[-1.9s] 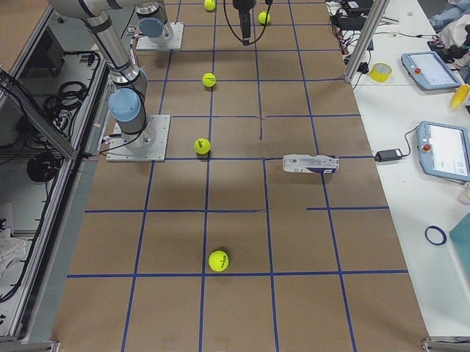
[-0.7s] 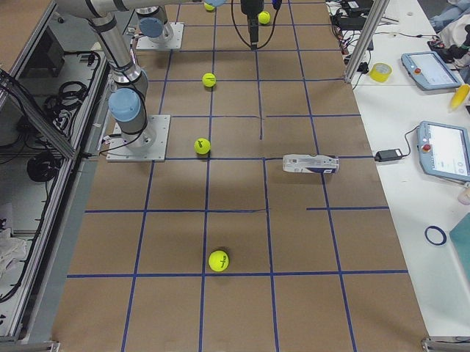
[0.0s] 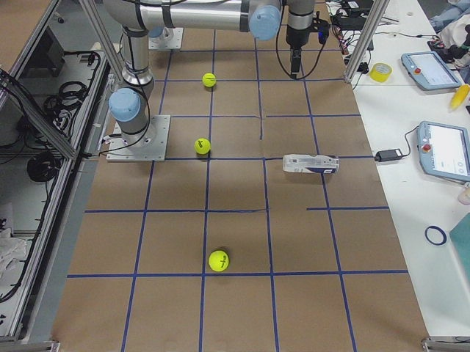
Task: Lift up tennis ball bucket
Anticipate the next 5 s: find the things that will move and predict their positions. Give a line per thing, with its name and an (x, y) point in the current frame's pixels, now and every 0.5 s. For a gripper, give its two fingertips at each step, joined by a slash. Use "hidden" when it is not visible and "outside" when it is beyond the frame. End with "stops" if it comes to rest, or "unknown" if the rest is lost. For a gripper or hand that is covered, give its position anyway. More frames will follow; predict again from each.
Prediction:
clear tennis ball can: (311, 164) (311, 164) (311, 164) (311, 164) (311, 164) (311, 164) (311, 164) (311, 164) (311, 158) (309, 135) (294, 99)
robot's right gripper: (293, 62)/(293, 77) (324, 105)/(326, 122) (330, 142)/(330, 160) (328, 151)/(329, 168) (328, 155)/(329, 172) (328, 156)/(330, 173) (328, 157)/(332, 174) (330, 159)/(333, 175) (331, 156)/(334, 170) (329, 126)/(334, 139) (307, 89)/(317, 98)

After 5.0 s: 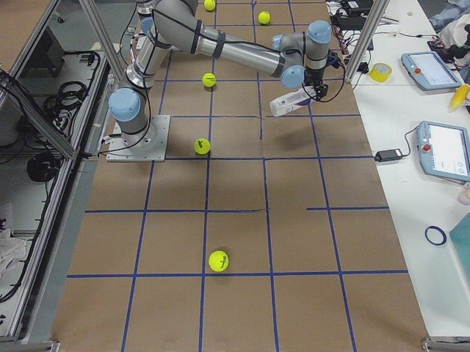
clear tennis ball can: (295, 100) (285, 82) (274, 63) (269, 54) (268, 56) (267, 59) (266, 63) stops
robot's right gripper: (309, 91)/(318, 101) (288, 63)/(301, 67) (268, 48)/(282, 48) (259, 45)/(271, 42) (256, 47)/(268, 43) (257, 50)/(269, 47) (255, 54)/(267, 50) (255, 53)/(271, 49) (261, 47)/(278, 46) (266, 42)/(284, 47) (266, 40)/(282, 51)

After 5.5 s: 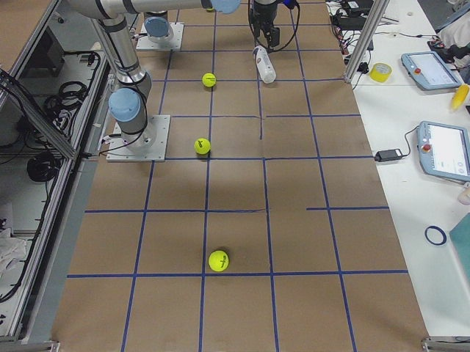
clear tennis ball can: (264, 65) (264, 65) (264, 65) (264, 65) (266, 64) (274, 52) (279, 47) (282, 44) (286, 40) (285, 43) (284, 45)
robot's left gripper: (263, 19)/(267, 18) (261, 37)/(266, 36) (261, 46)/(265, 47) (260, 53)/(265, 52) (261, 55)/(265, 55) (278, 41)/(279, 40) (289, 25)/(289, 25) (291, 24)/(292, 25) (290, 31)/(290, 32) (289, 35)/(289, 35) (288, 33)/(289, 38)
robot's right gripper: (258, 38)/(270, 52) (259, 33)/(266, 48) (259, 38)/(264, 52) (257, 42)/(261, 56) (257, 39)/(259, 54) stops

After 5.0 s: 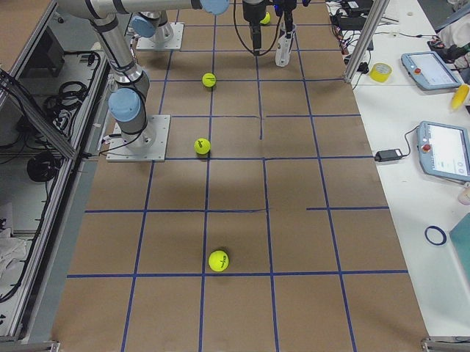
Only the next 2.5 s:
robot's left gripper: (288, 33)/(289, 38) (284, 14)/(287, 22) outside/(284, 1) outside outside outside

